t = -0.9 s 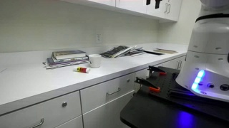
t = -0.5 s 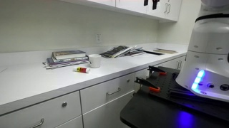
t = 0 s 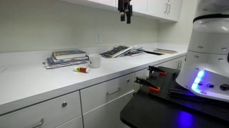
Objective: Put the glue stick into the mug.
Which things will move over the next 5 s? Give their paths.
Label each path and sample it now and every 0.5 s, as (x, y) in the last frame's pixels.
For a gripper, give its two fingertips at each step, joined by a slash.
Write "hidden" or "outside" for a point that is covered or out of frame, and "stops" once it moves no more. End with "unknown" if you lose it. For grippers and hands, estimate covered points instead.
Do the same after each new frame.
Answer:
red and yellow glue stick: (82, 70) (82, 70) (82, 70) (81, 70) (81, 70) (85, 69) (97, 63) (110, 57) (117, 51) (113, 46) (108, 43)
gripper: (128, 23)/(123, 21) (110, 43)/(106, 44) (98, 57)/(94, 59) (93, 63)/(89, 66) (89, 70)/(85, 73) (88, 71)/(86, 73) (103, 60)/(101, 60) (121, 51)/(120, 51) (123, 47)/(124, 46) (116, 40)/(118, 40) (107, 38)/(109, 38)

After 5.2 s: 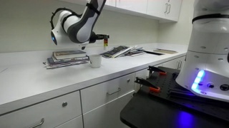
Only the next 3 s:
red and yellow glue stick: (106, 42) (105, 43) (98, 45) (94, 50) (95, 55) (96, 58) (96, 58)
gripper: (106, 37)/(109, 37) (106, 38)/(109, 37) (97, 38)/(100, 38) (93, 45)/(96, 45) (92, 47)/(97, 47) (87, 42)/(96, 41) (86, 37)/(95, 36)

